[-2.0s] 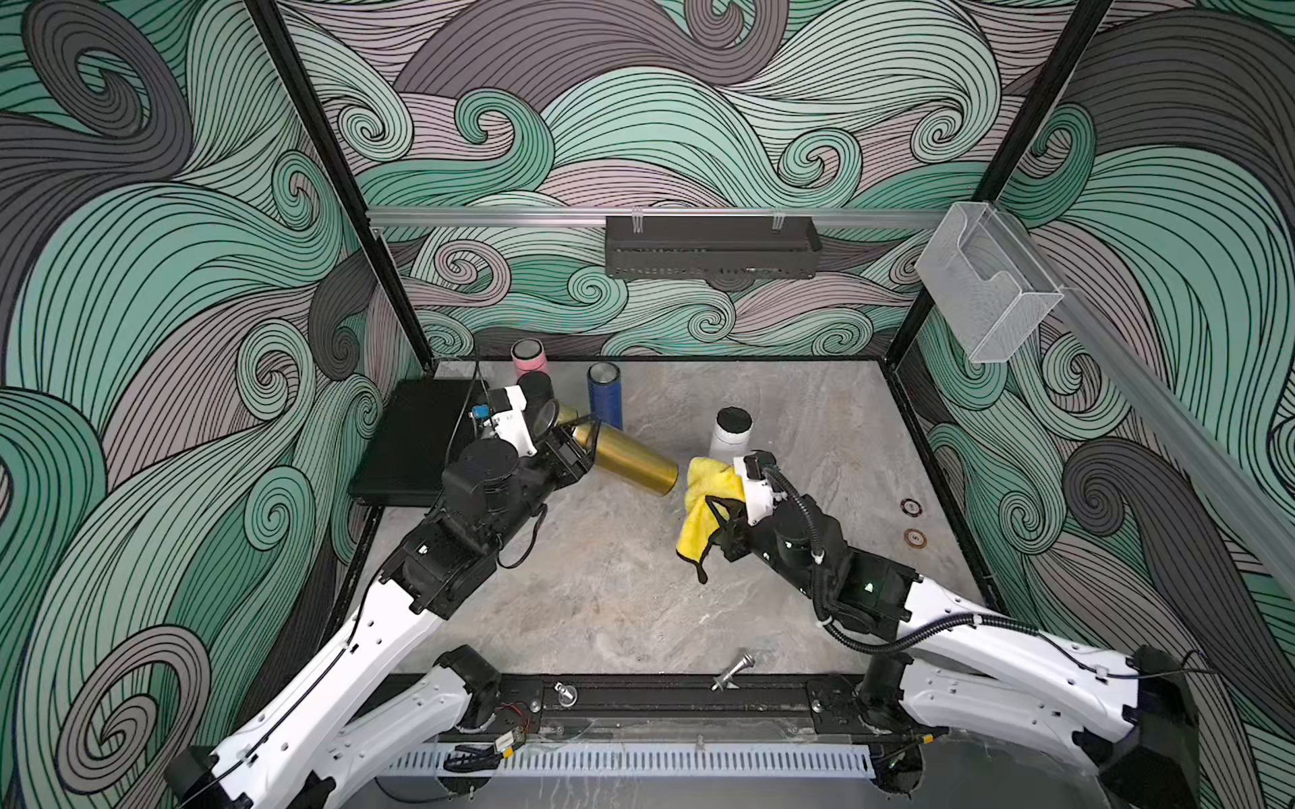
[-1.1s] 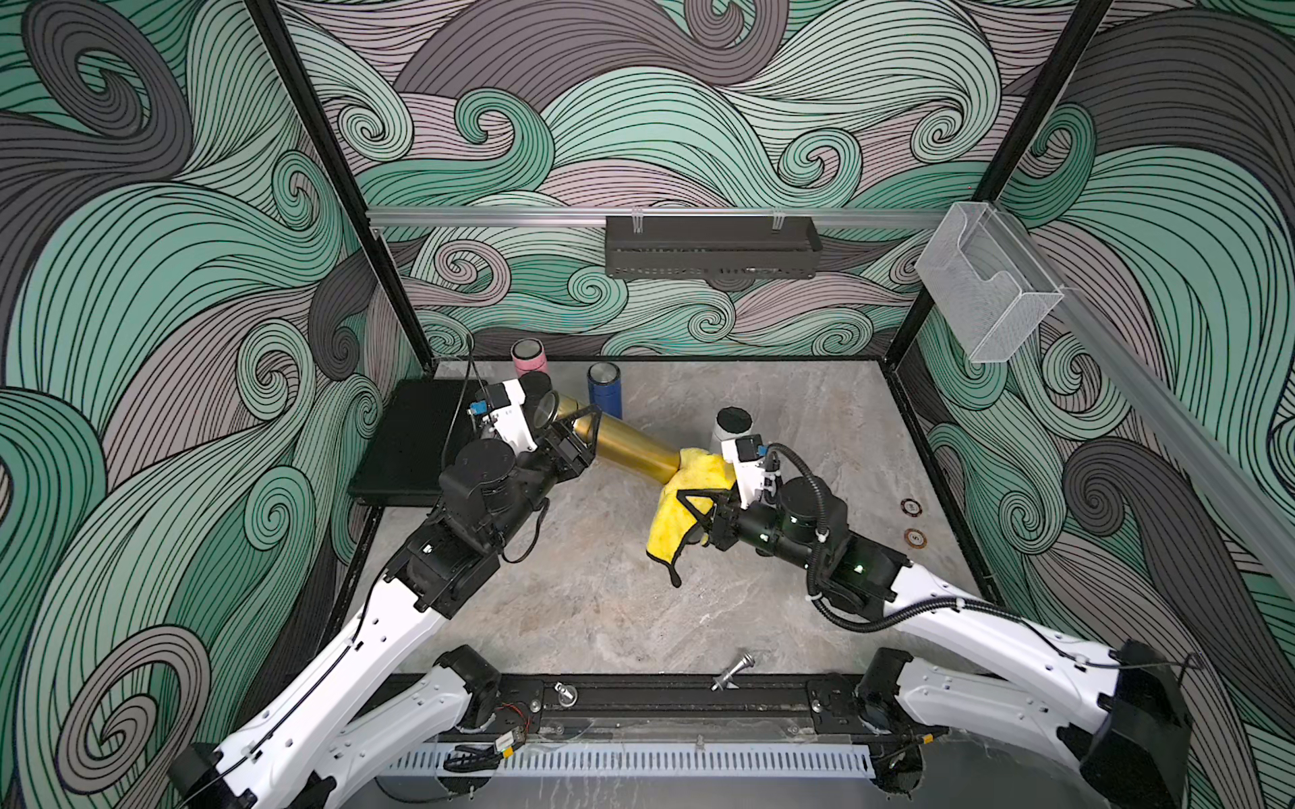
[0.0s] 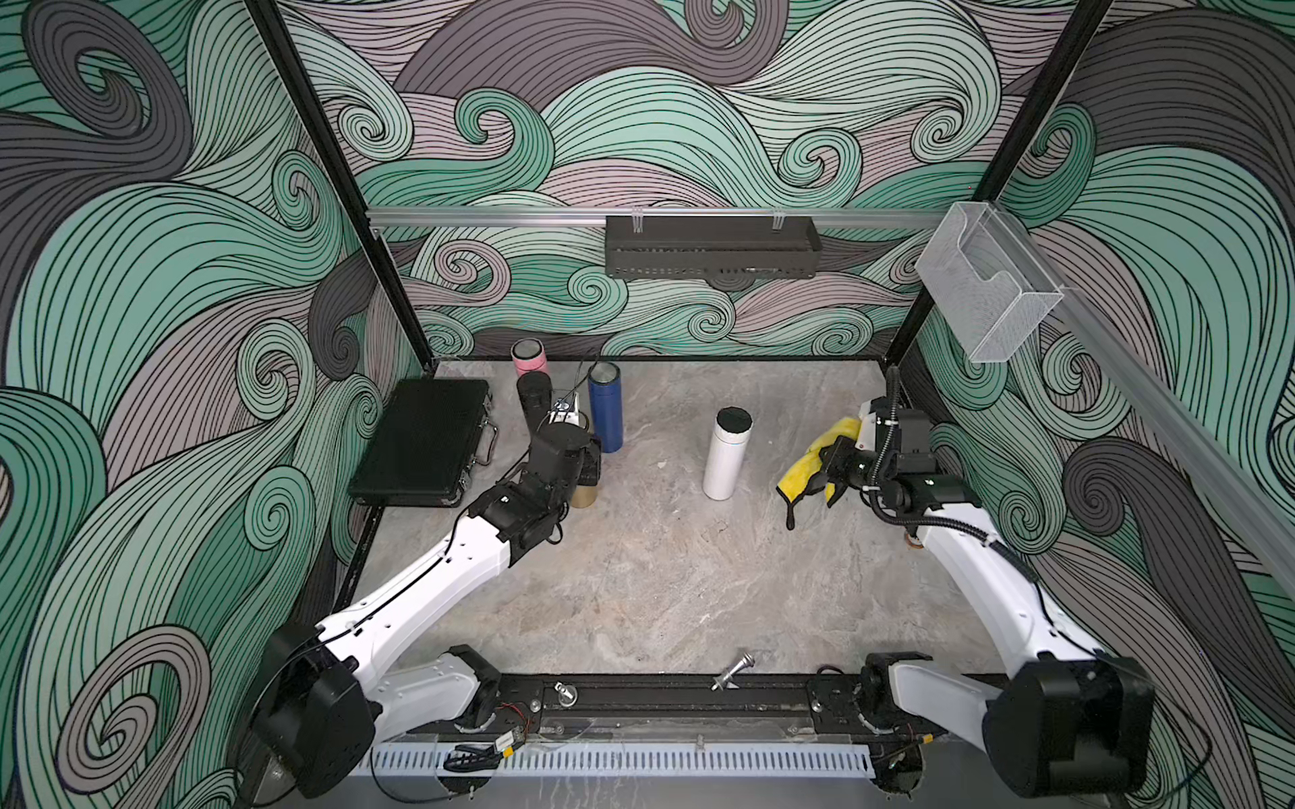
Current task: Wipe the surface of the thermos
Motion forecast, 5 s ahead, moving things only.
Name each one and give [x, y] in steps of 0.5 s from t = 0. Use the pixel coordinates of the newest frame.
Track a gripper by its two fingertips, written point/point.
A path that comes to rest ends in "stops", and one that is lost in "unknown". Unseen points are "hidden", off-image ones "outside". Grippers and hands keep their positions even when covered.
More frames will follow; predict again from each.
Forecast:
yellow cloth: [817, 461] [811, 455] [805, 461] [803, 465] [801, 467] [801, 469] [795, 481] stops
robot's left gripper: [558, 435]/[592, 438] [557, 428]/[589, 430] [557, 426]/[589, 425] [562, 435]/[594, 435] [557, 435]/[607, 436] [537, 414]/[593, 411] [569, 389]/[628, 395] [627, 412]/[680, 424] [692, 414]/[741, 432] [704, 430]/[751, 449] [714, 418]/[757, 436]
robot's right gripper: [823, 453]/[828, 455] [816, 447]/[820, 450] [809, 454]/[814, 457] [806, 459]/[811, 462] [804, 461]/[808, 464] [804, 462]/[808, 465] [795, 467]/[815, 479] [790, 466]/[835, 487] [799, 470]/[844, 493] stops

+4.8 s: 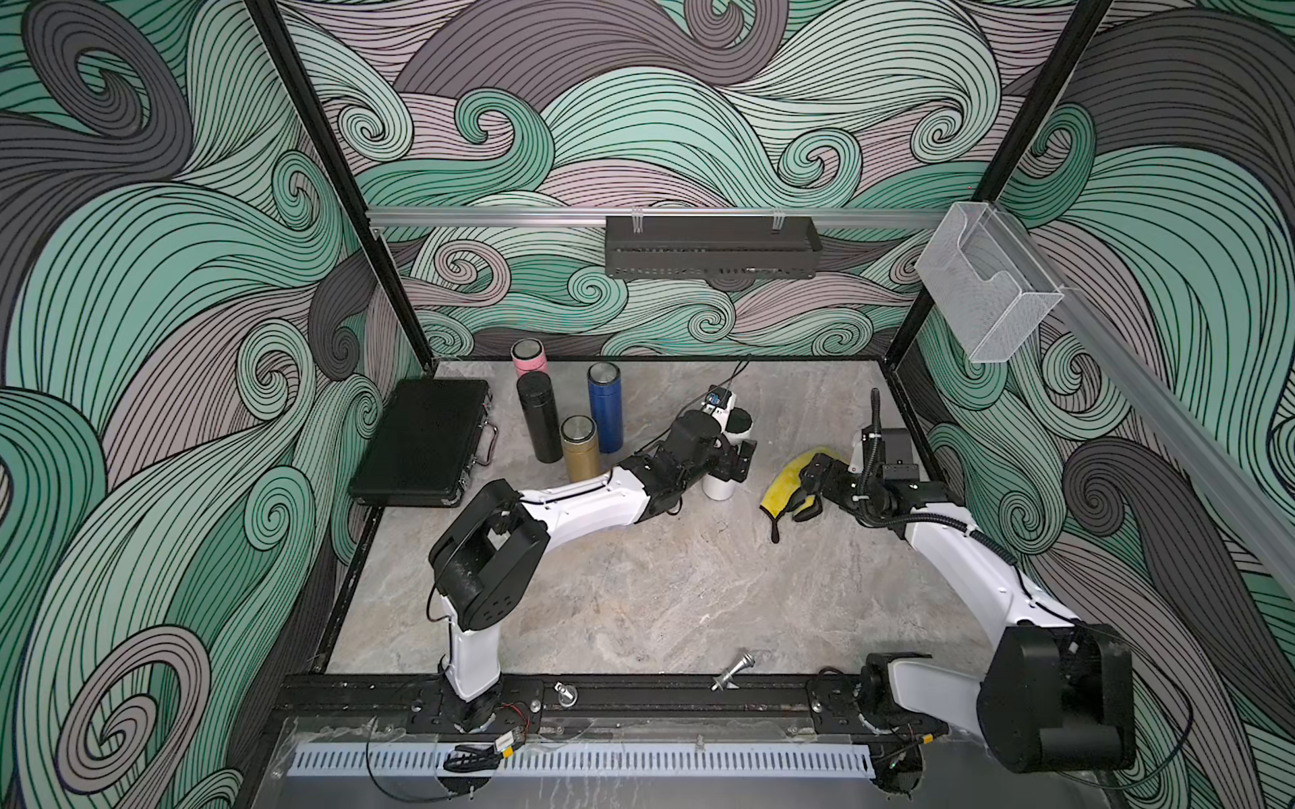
white thermos with black lid: [726, 453] [726, 453] [726, 453] [726, 453] [721, 456] [707, 462] [685, 479] [677, 487] [677, 488] [677, 494] [666, 504]
yellow cloth: [795, 485] [795, 485] [795, 485] [795, 485] [794, 486] [792, 489] [791, 491] [790, 495] [789, 496] [788, 493] [769, 471]
robot's left gripper: [708, 426]/[753, 444] [718, 420]/[758, 437] [718, 421]/[754, 436] [717, 417]/[755, 432] [719, 418]/[749, 430] [703, 425]/[733, 440] [676, 435]/[707, 451] [669, 449]/[699, 465] [669, 447]/[700, 462] [674, 451]/[704, 467] [659, 468]/[688, 485]
robot's right gripper: [802, 473]/[845, 497] [799, 471]/[839, 494] [797, 472]/[836, 495] [795, 471]/[833, 494] [794, 472]/[831, 495] [793, 470]/[832, 495] [793, 474]/[831, 498] [781, 475]/[821, 494] [792, 468]/[842, 478] [792, 475]/[813, 484] [768, 460]/[772, 462]

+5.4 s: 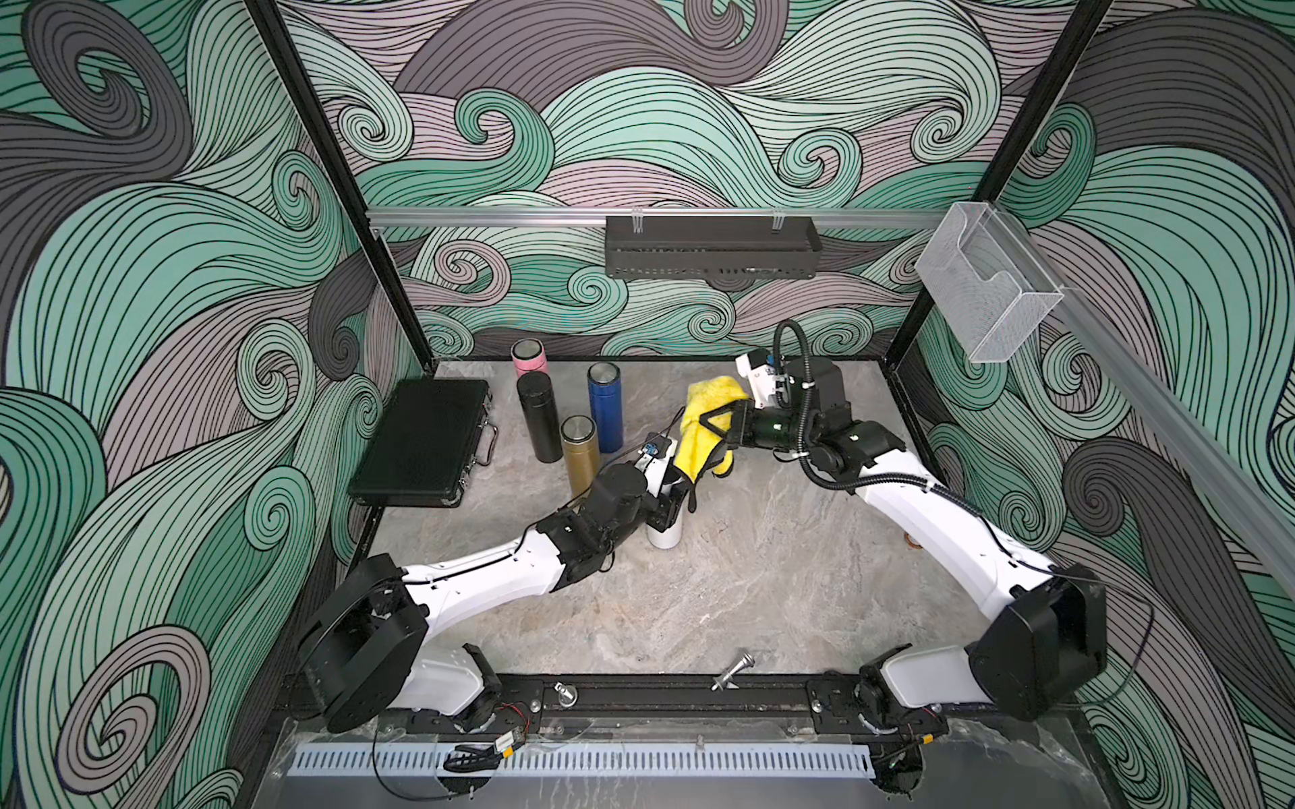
yellow cloth: [710, 427] [700, 448] [693, 458] [678, 439] [674, 437] [681, 439] [678, 435] [684, 436] [708, 436] [722, 446] [728, 478]
robot's right gripper: [701, 420]/[704, 421] [655, 452]/[658, 451] [681, 463]/[685, 462] [666, 441]/[670, 440] [657, 438]/[661, 437] [672, 449]/[676, 448] [661, 434]/[665, 434] [682, 454]/[686, 453] [677, 436]/[682, 435] [732, 445]/[737, 446] [719, 483]/[723, 483]

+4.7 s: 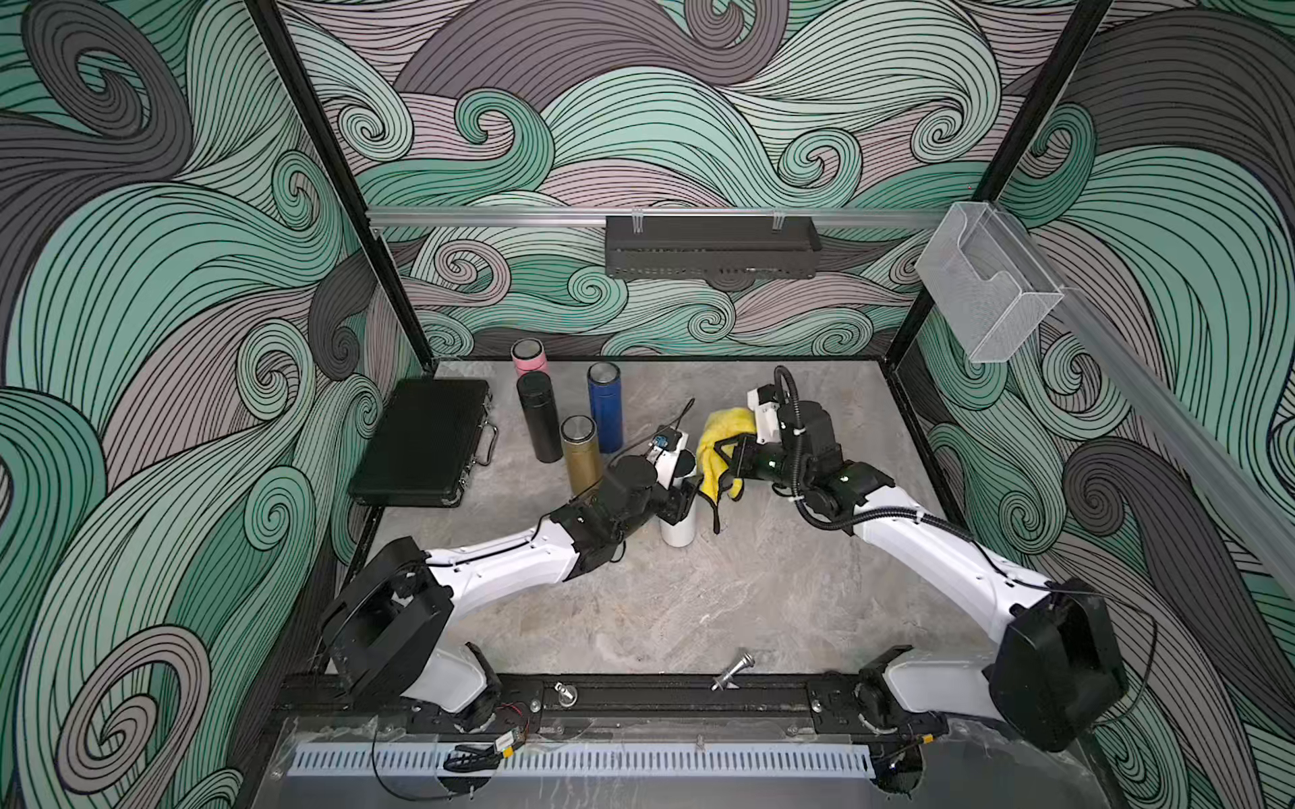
yellow cloth: [724, 451] [731, 491] [718, 520] [707, 510] [706, 523] [703, 520] [701, 529] [690, 520] [699, 515] [714, 521] [729, 526]
robot's left gripper: [673, 463]/[702, 479] [673, 467]/[701, 483] [674, 457]/[705, 465] [666, 445]/[699, 446] [665, 446]/[697, 445] [662, 447]/[693, 440] [665, 450]/[696, 442] [665, 450]/[696, 442] [668, 443]/[698, 434] [668, 443]/[699, 435] [678, 449]/[709, 447]
robot's right gripper: [717, 446]/[721, 447] [723, 484]/[727, 484] [718, 525]/[722, 524] [695, 495]/[699, 494] [705, 519]/[709, 519] [692, 494]/[696, 494] [695, 512]/[699, 512] [709, 533]/[714, 533] [678, 488]/[683, 488] [712, 524]/[717, 524] [716, 483]/[721, 483]

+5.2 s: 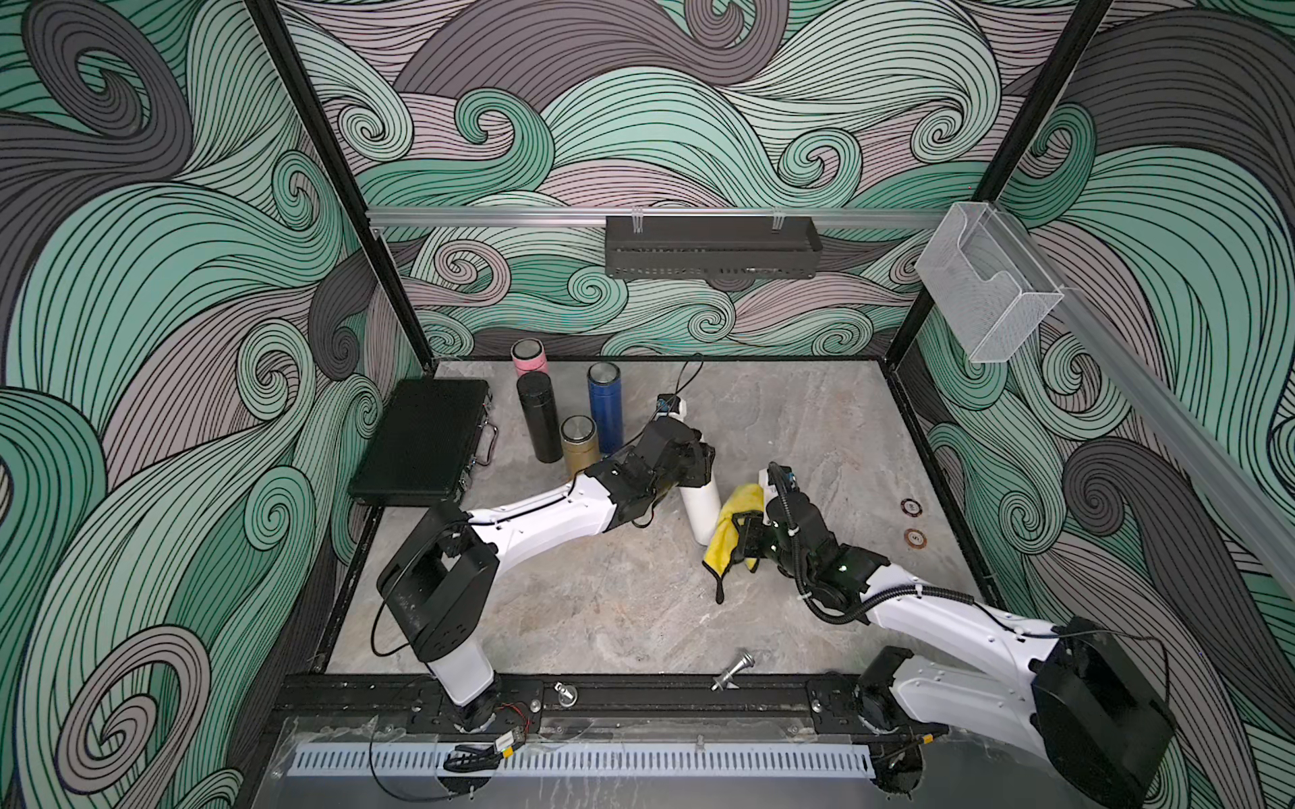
white thermos with black lid: [696, 489] [697, 502] [698, 514] [698, 509] [698, 516] [696, 510] [698, 511] [705, 518] [710, 515] [698, 475] [691, 456]
yellow cloth: [735, 528] [738, 510] [741, 491] [725, 461] [731, 504] [720, 461] [719, 457] [720, 462] [735, 496] [745, 528] [733, 527]
robot's left gripper: [680, 451]/[710, 452] [688, 455]/[716, 468] [701, 471]/[722, 497] [701, 468]/[721, 497] [702, 475]/[721, 503] [702, 471]/[721, 499] [701, 473]/[717, 502] [721, 479]/[728, 511] [725, 476]/[732, 506] [691, 425]/[718, 440] [684, 415]/[716, 422]
robot's right gripper: [735, 517]/[740, 518] [754, 473]/[759, 473] [723, 487]/[726, 487] [713, 472]/[716, 472] [707, 505]/[710, 505] [703, 464]/[706, 464] [707, 491]/[709, 491] [683, 463]/[683, 463] [706, 504]/[709, 504] [743, 518]/[747, 518] [694, 488]/[698, 486]

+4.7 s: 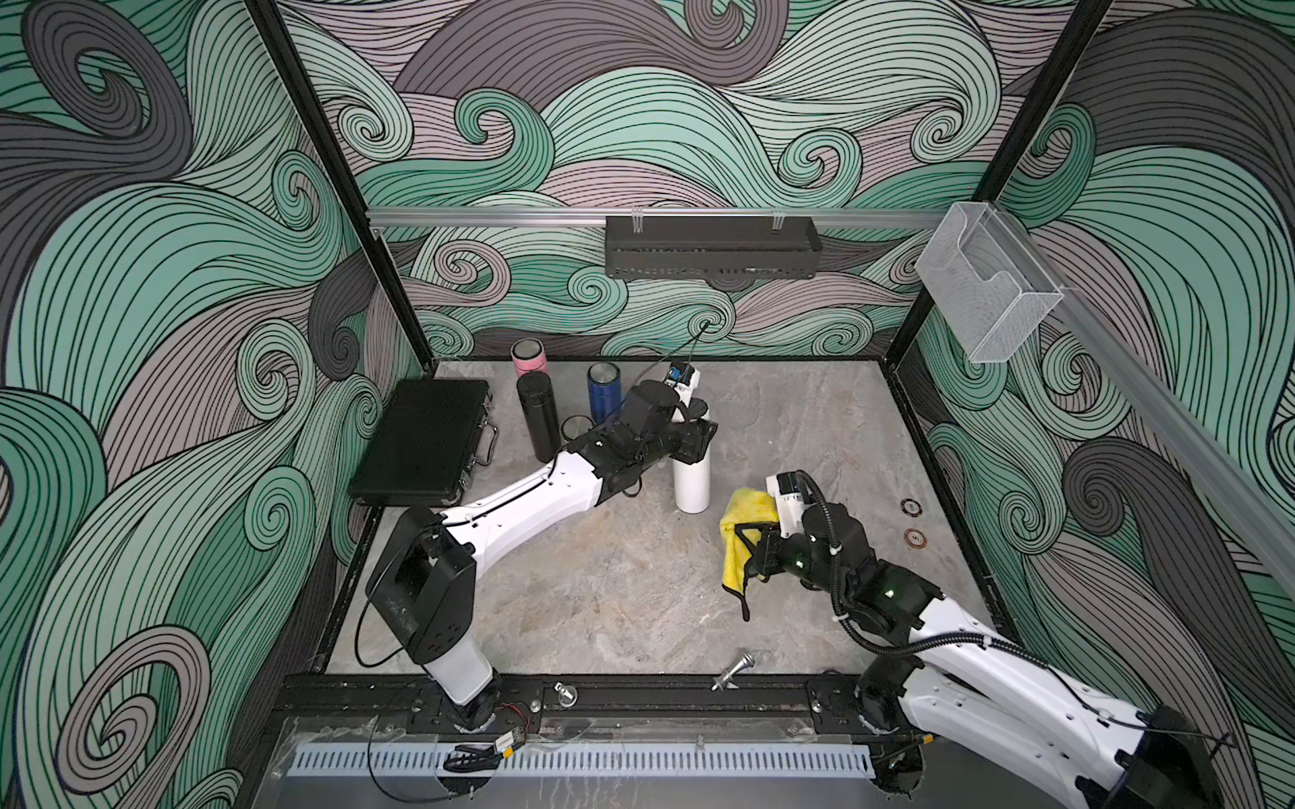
white thermos with black lid: [692, 457] [691, 456] [690, 454] [693, 444] [696, 433] [697, 424] [695, 421] [693, 444] [688, 485] stops
yellow cloth: [747, 536] [726, 523] [708, 511] [705, 503] [702, 496] [694, 483] [691, 474] [745, 474] [790, 434] [733, 416] [721, 439]
robot's left gripper: [684, 417]/[714, 427] [683, 416]/[714, 422] [681, 415]/[713, 420] [681, 410]/[714, 412] [683, 410]/[715, 412] [680, 400]/[713, 398] [670, 391]/[702, 381] [677, 412]/[709, 407] [685, 447]/[712, 463] stops
robot's right gripper: [737, 527]/[741, 527] [688, 476]/[692, 474] [708, 501]/[713, 500] [697, 473]/[702, 473] [709, 482]/[714, 481] [709, 489]/[714, 489] [678, 441]/[683, 440] [740, 489]/[745, 490] [772, 417]/[776, 419] [703, 405]/[706, 406] [698, 441]/[701, 441]

